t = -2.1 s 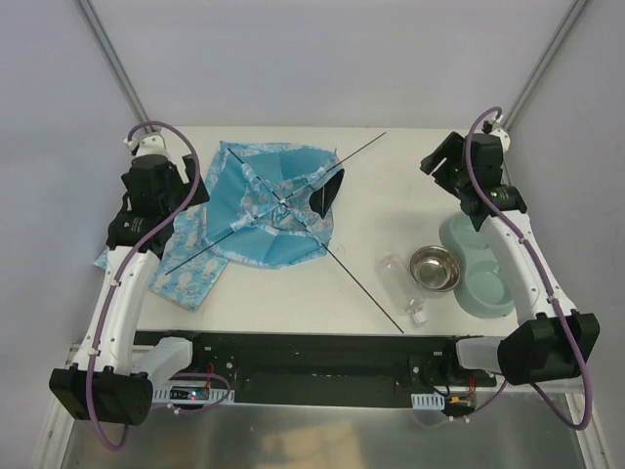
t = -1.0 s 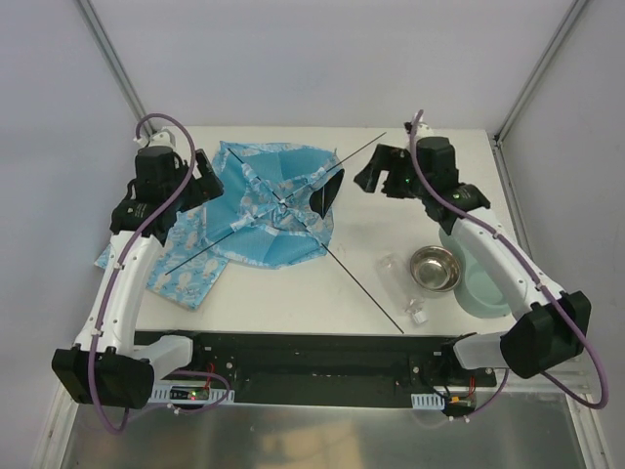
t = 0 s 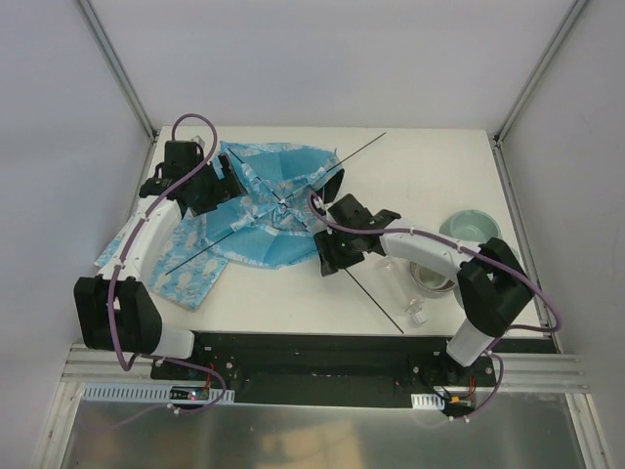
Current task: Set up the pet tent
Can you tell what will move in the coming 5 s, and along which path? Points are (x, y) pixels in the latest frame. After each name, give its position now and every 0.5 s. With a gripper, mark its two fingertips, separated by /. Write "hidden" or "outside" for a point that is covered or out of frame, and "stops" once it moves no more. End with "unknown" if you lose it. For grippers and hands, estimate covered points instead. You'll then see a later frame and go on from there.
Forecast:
blue fabric pet tent with black poles: (274, 204) (273, 204) (273, 204) (275, 203) (284, 200) (300, 195) (301, 193) (299, 187) (301, 182) (299, 173) (296, 162)
robot's left gripper: (217, 204)/(246, 191) (229, 187)/(252, 168) (253, 185)/(268, 173) (268, 191)/(274, 187) (281, 188)/(282, 188) (301, 179)/(303, 178) (286, 173)/(314, 165) (254, 152)/(285, 142) (241, 193)/(271, 184) (250, 216)/(275, 215) (266, 241)/(287, 240)
robot's right gripper: (324, 273)/(338, 267) (318, 270)/(323, 267) (322, 269)/(325, 268) (323, 268)/(324, 267) (322, 271)/(324, 271) (333, 268)/(335, 268) (333, 261)/(334, 260) (320, 247)/(321, 247) (313, 237)/(314, 237) (296, 207)/(298, 208) (286, 176)/(287, 177)

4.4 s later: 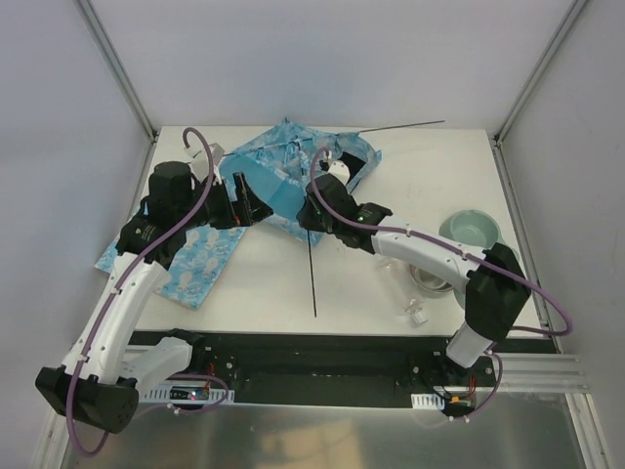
blue fabric pet tent with black poles: (299, 174) (296, 163) (294, 153) (296, 146) (301, 143) (293, 135) (289, 136) (287, 138) (287, 137) (290, 134) (288, 126)
robot's left gripper: (246, 211)/(272, 209) (266, 237)/(287, 237) (279, 252)/(283, 252) (279, 254)/(280, 254) (280, 241)/(281, 241) (283, 235)/(284, 235) (271, 245)/(277, 244) (276, 253)/(277, 253) (276, 261)/(277, 261) (274, 251)/(276, 251) (274, 243)/(276, 243)
robot's right gripper: (300, 215)/(302, 215) (288, 180)/(289, 180) (281, 171)/(282, 172) (283, 178)/(289, 181) (279, 198)/(295, 202) (277, 204)/(278, 204) (267, 211)/(267, 211) (267, 213)/(267, 213) (267, 212)/(267, 213) (268, 205)/(274, 206) (263, 214)/(271, 215)

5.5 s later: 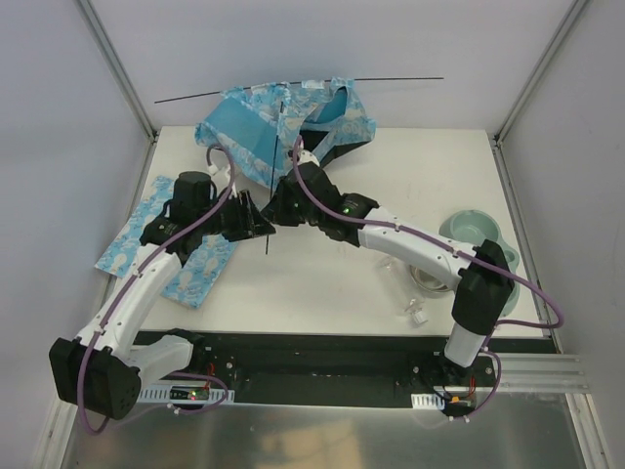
blue fabric pet tent with black poles: (285, 127) (286, 124) (286, 121) (286, 117) (288, 119) stops
robot's left gripper: (266, 229)/(274, 227) (234, 194)/(257, 187) (232, 186)/(255, 173) (263, 181)/(278, 171) (280, 172)/(294, 166) (287, 174)/(293, 171) (287, 171)/(294, 166) (291, 163)/(292, 162) (293, 173)/(293, 173) (288, 185)/(289, 184) (285, 190)/(285, 189)
robot's right gripper: (265, 212)/(265, 212) (266, 212)/(266, 212) (258, 186)/(258, 186) (252, 173)/(252, 173) (249, 170)/(249, 170) (249, 169)/(249, 169) (249, 167)/(249, 167) (250, 169)/(250, 169) (264, 170)/(264, 170) (277, 150)/(277, 150) (277, 152)/(277, 152)

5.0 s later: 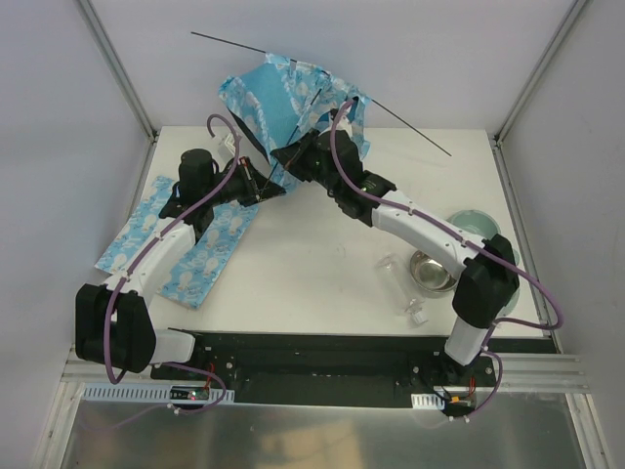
blue fabric pet tent with black poles: (292, 117) (291, 118) (295, 120) (302, 122) (298, 123) (303, 121) stops
robot's left gripper: (285, 190)/(285, 189) (283, 187)/(284, 187) (285, 189)/(285, 189) (287, 193)/(287, 193) (287, 199)/(287, 199) (287, 199)/(288, 199) (284, 197)/(285, 197) (283, 199)/(284, 199) stops
robot's right gripper: (277, 152)/(277, 152) (275, 155)/(275, 155) (274, 169)/(281, 171) (271, 181)/(273, 181) (276, 181)/(276, 181) (284, 171)/(284, 171) (290, 160)/(291, 161) (292, 157)/(292, 157) stops

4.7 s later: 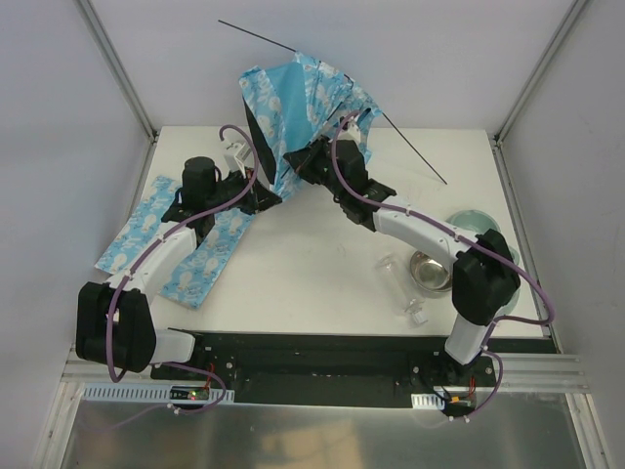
blue fabric pet tent with black poles: (306, 119) (305, 119) (304, 120) (303, 120) (299, 120) (295, 122) (293, 124) (293, 125) (290, 126) (288, 127) (285, 128)
robot's right gripper: (290, 154)/(291, 154) (291, 155)/(291, 155) (291, 159)/(291, 159) (288, 162)/(288, 162) (288, 166)/(289, 166) (282, 172)/(282, 172) (278, 178)/(278, 178) (280, 177)/(283, 177) (288, 158)/(288, 158) (285, 157)/(286, 157) (282, 157)/(283, 157)

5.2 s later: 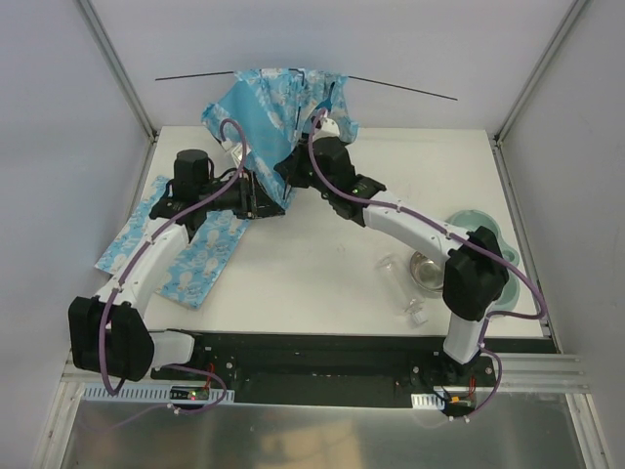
blue fabric pet tent with black poles: (282, 128) (283, 145) (294, 169) (302, 179) (303, 186) (300, 180) (289, 146) (300, 140) (310, 148) (316, 162) (326, 179)
robot's left gripper: (279, 208)/(285, 208) (240, 180)/(257, 179) (201, 176)/(230, 173) (201, 195)/(230, 198) (205, 189)/(232, 195) (219, 188)/(228, 190) (236, 205)/(238, 205) (234, 191)/(235, 192) (243, 208)/(244, 209) (267, 225)/(268, 226) (278, 232)/(287, 236)
robot's right gripper: (279, 166)/(279, 166) (286, 192)/(286, 192) (317, 217)/(317, 217) (331, 235)/(334, 234) (332, 241)/(345, 233) (335, 221)/(354, 214) (331, 201)/(351, 197) (338, 193)/(358, 191) (358, 220)/(381, 214) (338, 223)/(359, 223) (318, 230)/(341, 232)

